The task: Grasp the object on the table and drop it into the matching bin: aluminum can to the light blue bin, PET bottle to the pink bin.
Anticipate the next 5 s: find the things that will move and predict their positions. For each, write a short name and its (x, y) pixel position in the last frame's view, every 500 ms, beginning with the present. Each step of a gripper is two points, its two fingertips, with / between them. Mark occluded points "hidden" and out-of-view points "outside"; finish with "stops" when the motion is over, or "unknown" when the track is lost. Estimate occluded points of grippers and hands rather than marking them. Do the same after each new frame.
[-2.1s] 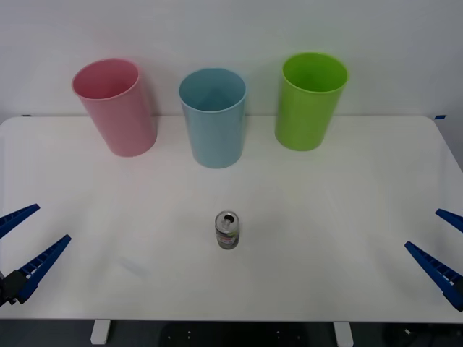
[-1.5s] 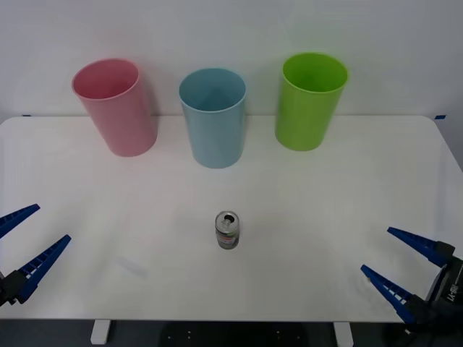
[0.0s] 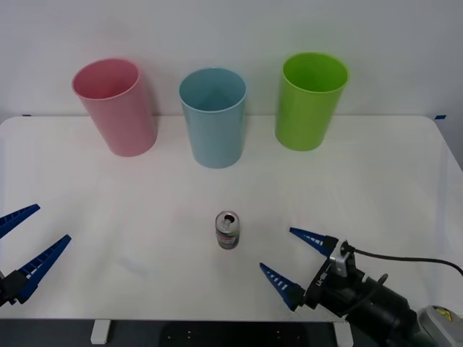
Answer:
black aluminum soda can: (227, 230) (227, 230) (227, 230) (227, 230) (228, 229) (229, 228) (231, 227) (238, 218) (259, 197) (287, 161) (291, 124)
robot's right gripper: (264, 264)/(290, 232) (242, 252)/(271, 221) (225, 246)/(255, 214) (212, 242)/(242, 212) (207, 239)/(237, 209) (215, 231)/(231, 215) (221, 223)/(223, 222) (227, 214)/(229, 212) (246, 192)/(248, 191) (271, 156)/(273, 154) (278, 117)/(280, 115)

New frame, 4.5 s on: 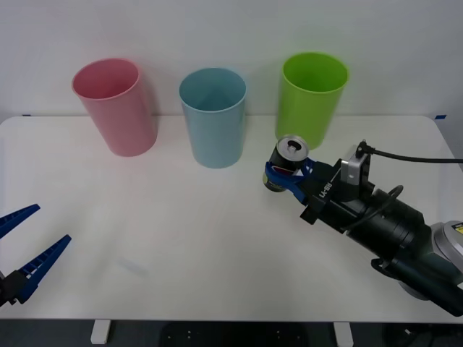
black aluminum soda can: (286, 163) (292, 126) (271, 87) (242, 56) (229, 50) (215, 45) (205, 40) hidden hidden hidden hidden
robot's right gripper: (269, 159)/(271, 157) (278, 120)/(280, 118) (255, 79)/(257, 77) (226, 46)/(228, 46) (199, 37)/(202, 36) (192, 35)/(195, 34) (187, 37)/(208, 31) (185, 41)/(223, 29) (207, 58)/(244, 42) (246, 108)/(279, 85) (291, 163)/(322, 131)

